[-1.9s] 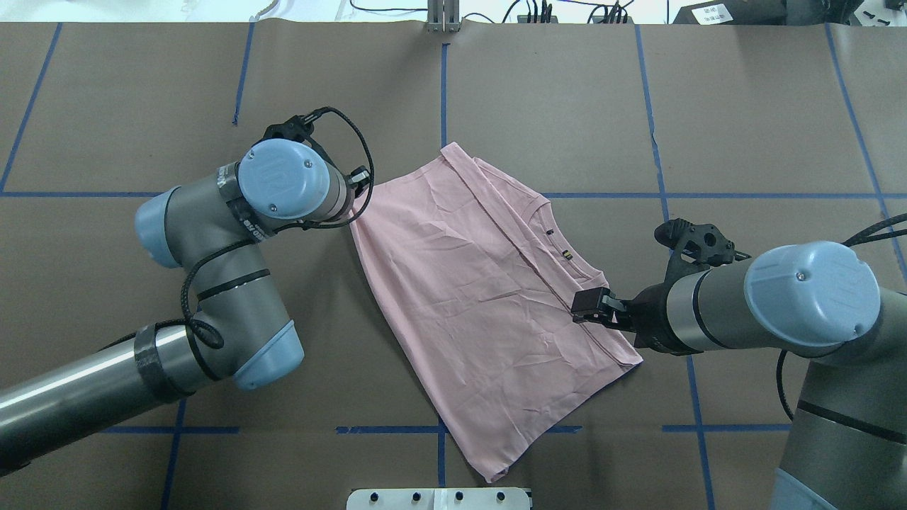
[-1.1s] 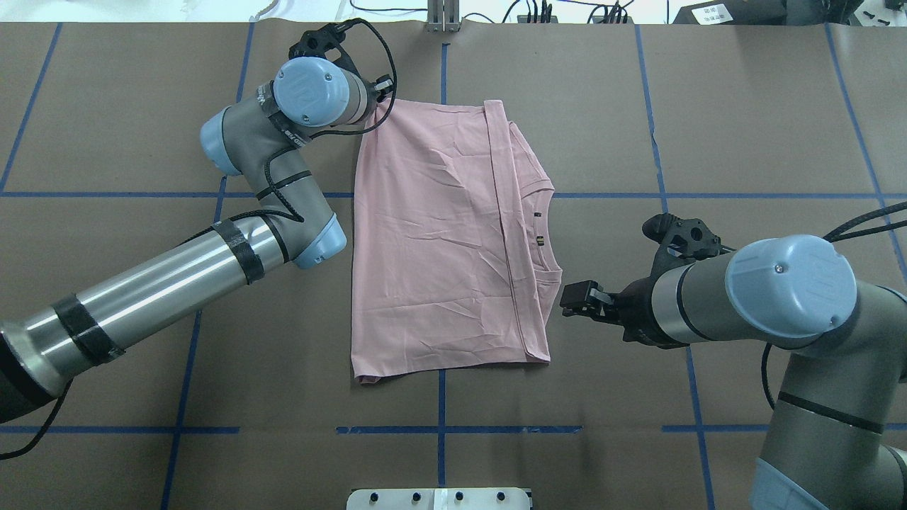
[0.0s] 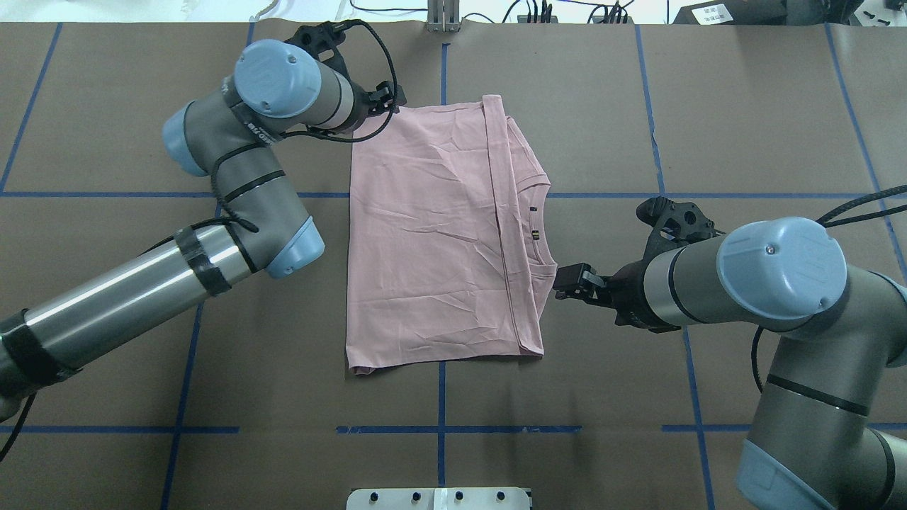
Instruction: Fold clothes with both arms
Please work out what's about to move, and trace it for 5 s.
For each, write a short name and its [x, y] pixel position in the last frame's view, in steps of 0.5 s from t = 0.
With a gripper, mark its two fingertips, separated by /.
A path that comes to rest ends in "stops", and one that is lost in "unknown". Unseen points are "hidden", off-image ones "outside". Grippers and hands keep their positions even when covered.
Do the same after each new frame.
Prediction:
robot's left gripper: [348, 129]/[394, 110] [310, 209]/[356, 179] [324, 321]/[366, 285] [333, 367]/[372, 330] [337, 378]/[374, 343] [345, 373]/[368, 350] [360, 361]/[361, 360] [362, 355]/[363, 354] [363, 352]/[364, 352] [364, 346]/[365, 346] [363, 344]/[364, 343]
robot's right gripper: [560, 294]/[614, 317] [561, 292]/[616, 315] [561, 291]/[616, 314] [562, 290]/[616, 313] [563, 288]/[617, 311] [564, 286]/[618, 309] [565, 285]/[619, 308] [562, 292]/[614, 317] [529, 304]/[576, 334] [504, 316]/[548, 348] [499, 319]/[542, 351]

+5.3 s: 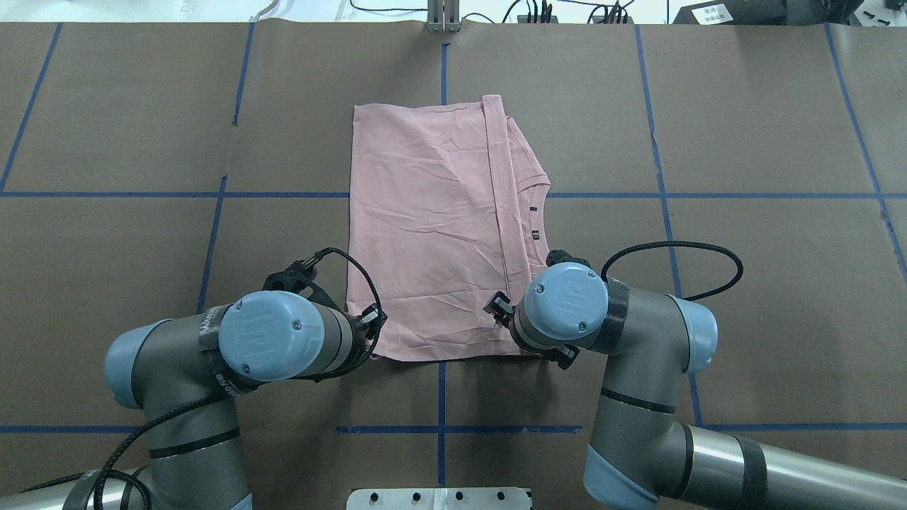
pink shirt: [444, 235] [444, 235] [444, 234] [444, 232] [444, 232] [441, 254] [438, 283] [439, 281] [442, 259] [443, 235] [444, 210]
robot's left gripper: [363, 343]/[364, 343] [363, 342]/[364, 341] [362, 338]/[363, 338] [362, 338]/[363, 337] [361, 336]/[362, 336] [355, 352]/[356, 352] [344, 406]/[345, 405] [345, 394]/[346, 393] [354, 308]/[355, 307] [361, 236]/[362, 235] [340, 134]/[344, 129]
robot's right gripper: [502, 321]/[545, 353] [505, 325]/[542, 352] [508, 326]/[535, 346] [516, 331]/[519, 333] [513, 326]/[514, 327] [508, 336]/[510, 337] [513, 381]/[515, 382] [513, 356]/[515, 357] [508, 292]/[509, 293] [497, 226]/[499, 226] [491, 134]/[494, 136]

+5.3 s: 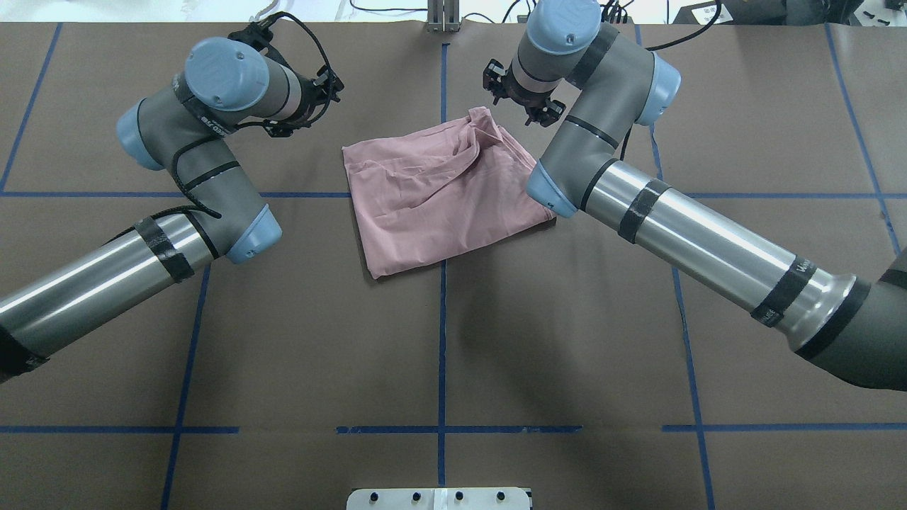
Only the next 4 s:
robot's left gripper: [310, 121]/[334, 100] [279, 109]/[319, 81] [145, 80]/[197, 66] outside outside outside outside outside outside
robot's right gripper: [499, 104]/[525, 121] [529, 56]/[572, 80] [693, 32]/[750, 36] [897, 85]/outside outside outside outside outside outside

